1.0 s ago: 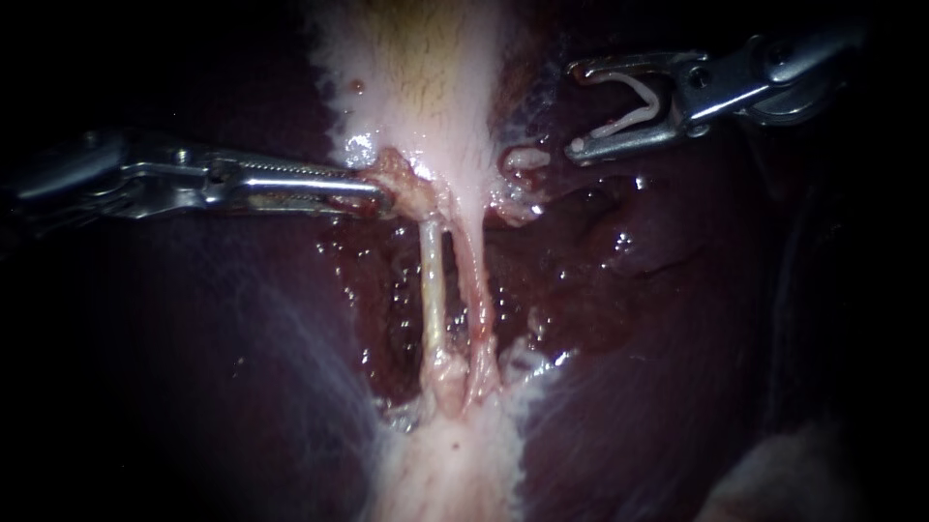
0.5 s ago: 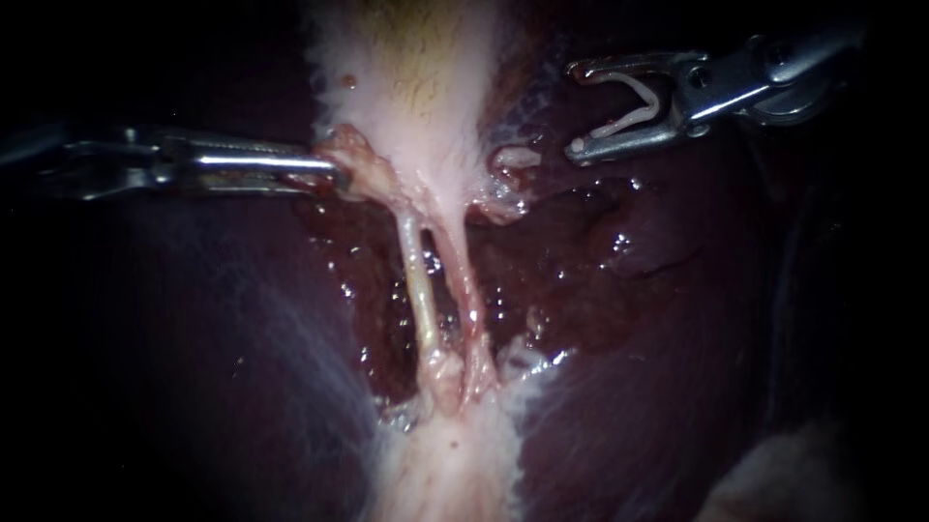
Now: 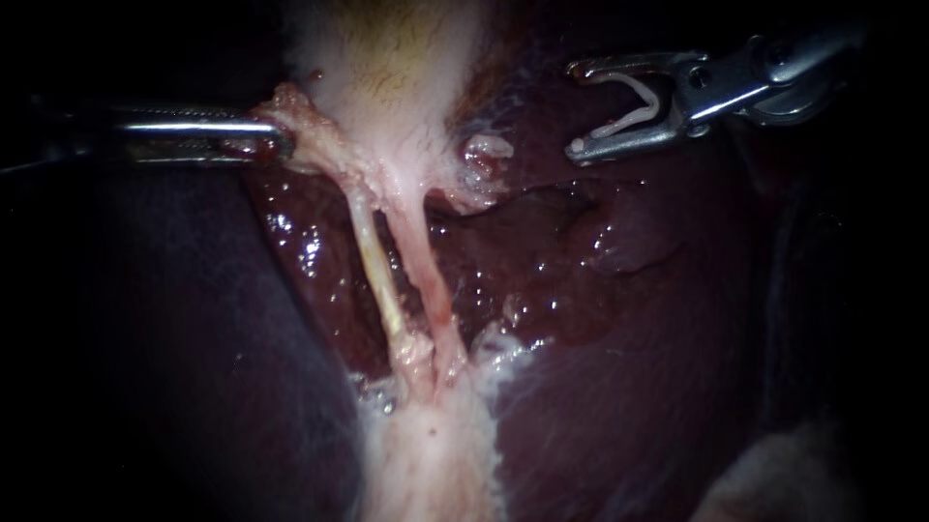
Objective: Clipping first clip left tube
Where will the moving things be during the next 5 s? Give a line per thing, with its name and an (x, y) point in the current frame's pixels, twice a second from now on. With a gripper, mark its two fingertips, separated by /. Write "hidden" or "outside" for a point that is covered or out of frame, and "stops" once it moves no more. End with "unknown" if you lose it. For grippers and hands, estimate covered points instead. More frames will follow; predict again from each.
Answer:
white surgical clip: (621, 109) (596, 170) (542, 271) (509, 296) (477, 322) (454, 335) (445, 326) (423, 328) (412, 360) (408, 403) (401, 419)
pale gallbladder with tubes: (392, 142) (392, 142) (392, 142) (393, 142) (393, 142) (394, 142) (396, 143) (396, 144) (396, 146) (396, 156) (395, 162)
left grasper: (289, 135)/(286, 151) (289, 135)/(286, 151) (291, 134)/(288, 149) (293, 135)/(291, 150) (296, 136)/(293, 150) (300, 137)/(297, 152) (306, 139)/(304, 153) (310, 140)/(307, 155) stops
right clip applier: (569, 70)/(570, 152) (541, 131)/(544, 219) (482, 232)/(491, 324) (455, 261)/(462, 349) (427, 290)/(433, 374) (409, 305)/(412, 384) (404, 297)/(404, 373) (390, 299)/(374, 379) (369, 336)/(370, 415) (357, 380)/(374, 461) (345, 400)/(364, 477)

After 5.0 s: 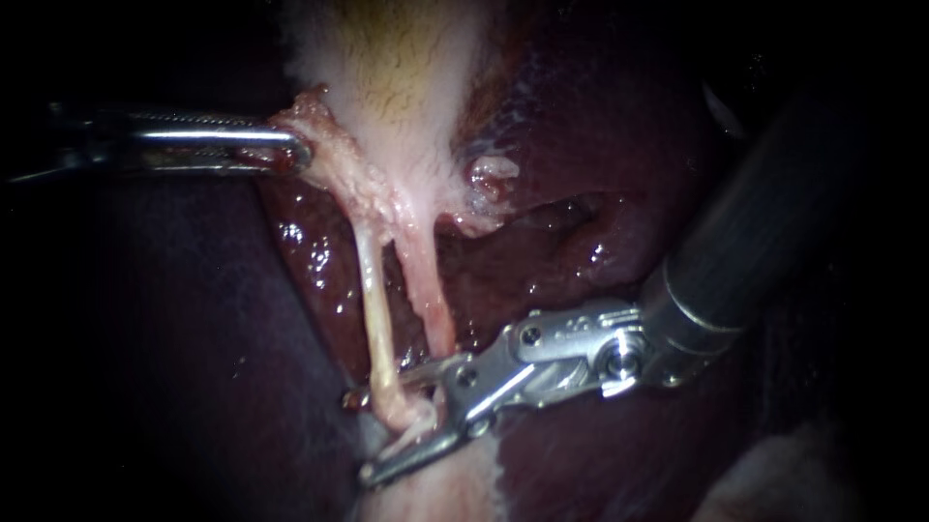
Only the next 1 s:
white surgical clip: (401, 419) (392, 422) (382, 418)
right clip applier: (345, 400)/(364, 477) (338, 410)/(354, 468) (332, 416)/(337, 435)

